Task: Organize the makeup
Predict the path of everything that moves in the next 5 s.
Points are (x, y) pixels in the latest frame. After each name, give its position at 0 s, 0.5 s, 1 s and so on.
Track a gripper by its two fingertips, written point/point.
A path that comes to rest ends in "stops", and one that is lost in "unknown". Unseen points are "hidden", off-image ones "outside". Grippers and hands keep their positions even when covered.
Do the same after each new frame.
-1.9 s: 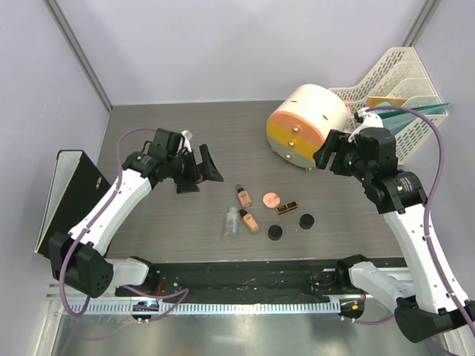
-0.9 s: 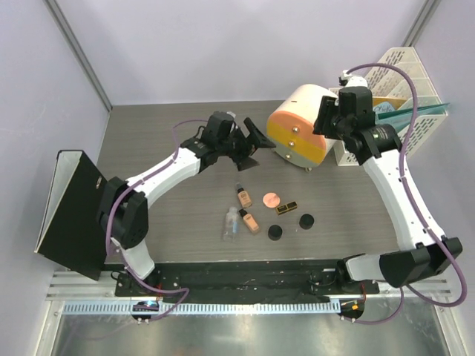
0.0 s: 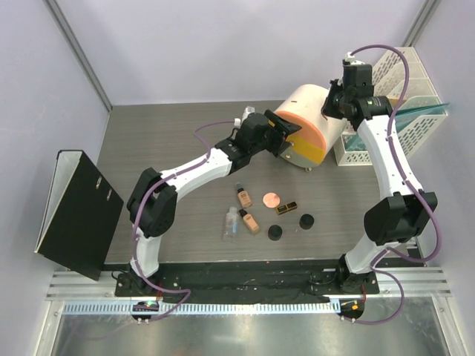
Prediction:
orange drawer: (303, 122) (303, 122) (303, 122) (302, 123) (300, 124) (295, 128) (289, 134) stops
robot's left gripper: (291, 142)/(299, 127) (292, 138)/(297, 127) (293, 135)/(296, 126) (295, 129)/(296, 126) (294, 128)/(294, 127) (284, 134)/(285, 133) (276, 140)/(277, 139) (274, 142)/(275, 141) (269, 154)/(277, 142) (264, 148)/(278, 134) (223, 163)/(250, 155)

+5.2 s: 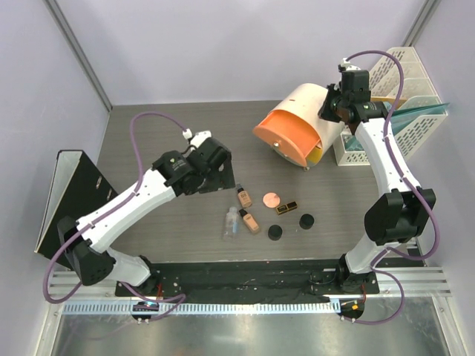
round cream drawer organizer: (306, 125) (306, 125) (306, 125) (306, 125) (306, 125) (306, 125) (306, 125) (306, 125) (306, 125) (300, 122) (297, 121)
orange drawer: (287, 136) (287, 136) (287, 136) (287, 136) (287, 136) (287, 136) (287, 136) (287, 136) (287, 136) (280, 132) (276, 130)
clear plastic bottle: (231, 223) (231, 223) (231, 223) (232, 225) hidden (267, 155) (281, 140) (288, 129) (290, 130) (289, 132) (287, 134)
robot's left gripper: (201, 188)/(230, 183) (212, 213)/(238, 219) (220, 224)/(243, 229) (227, 229)/(238, 232) (222, 214)/(233, 216) (258, 161)/(271, 161) (285, 137)/(297, 133) (285, 127)/(294, 119) (287, 127)/(295, 119) (289, 120)/(302, 107) (286, 113)/(302, 101)
robot's right gripper: (319, 112)/(320, 112) (319, 113)/(320, 113) (318, 114)/(320, 114) (319, 114)/(320, 114) (318, 114)/(319, 114) (318, 114)/(319, 114) (318, 114)/(319, 115) (318, 115)/(319, 115) (318, 116)/(319, 116) (318, 119)/(319, 119) (316, 135)/(317, 135)

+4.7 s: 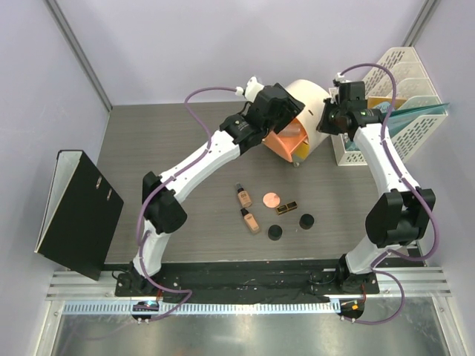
robot's left gripper: (289, 117)/(302, 105) (278, 107)/(295, 97) (251, 132)/(269, 127) (226, 170)/(243, 168) (230, 190)/(247, 190) (237, 196)/(254, 195) (241, 201)/(248, 200) (224, 195)/(233, 194) (227, 131)/(236, 127) (263, 114)/(271, 110) (275, 112)/(282, 108)
robot's right gripper: (317, 127)/(318, 127) (317, 134)/(318, 134) (317, 97)/(319, 97) (301, 91)/(303, 92) (296, 85)/(298, 85) (293, 85)/(294, 85) stops

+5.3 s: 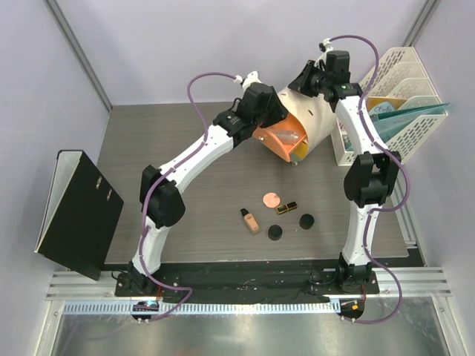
beige foundation bottle: (250, 221) (250, 221) (250, 221) (250, 221) (250, 221) (250, 221) (250, 221) (247, 203) (244, 143) (277, 109) (280, 113)
robot's left gripper: (277, 116)/(287, 111) (279, 111)/(292, 106) (262, 115)/(276, 113) (235, 185)/(255, 181) (244, 206)/(262, 197) (244, 220)/(260, 210) (254, 226)/(258, 223) (244, 212)/(250, 208) (242, 147)/(248, 142) (277, 110)/(281, 104) (280, 114)/(285, 106)

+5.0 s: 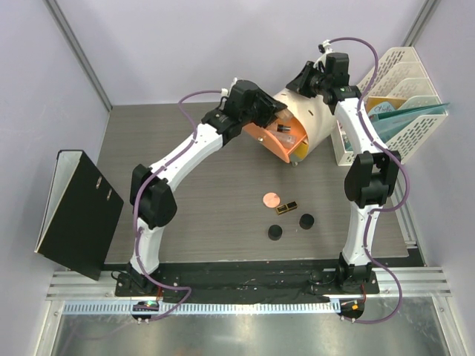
beige foundation bottle: (276, 127) (275, 120) (274, 119) hidden hidden hidden hidden hidden hidden hidden (261, 116)
beige foundation bottle: (280, 112) (289, 134) (289, 134) (289, 134) hidden hidden (287, 133) (283, 128) stops
robot's left gripper: (280, 114)/(285, 106) (281, 109)/(288, 97) (289, 98)/(289, 98) (295, 126)/(300, 126) (272, 128)/(290, 132) (277, 129)/(297, 134) (277, 120)/(290, 121) (272, 113)/(280, 113) (263, 116)/(268, 116) (258, 113)/(258, 113) (248, 141)/(248, 141)

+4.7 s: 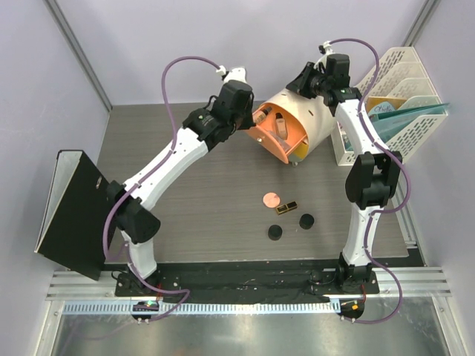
orange drawer: (275, 130) (275, 130) (280, 128) (288, 121) (292, 117) stops
robot's left gripper: (250, 118)/(250, 118) (252, 146)/(252, 146) (262, 141)/(262, 141) (279, 121)/(279, 121) (285, 118)/(285, 118) (268, 125)/(283, 121) (280, 152)/(294, 156) (275, 142)/(289, 148) (274, 135)/(285, 139) (280, 134)/(285, 136) (282, 134)/(285, 136)

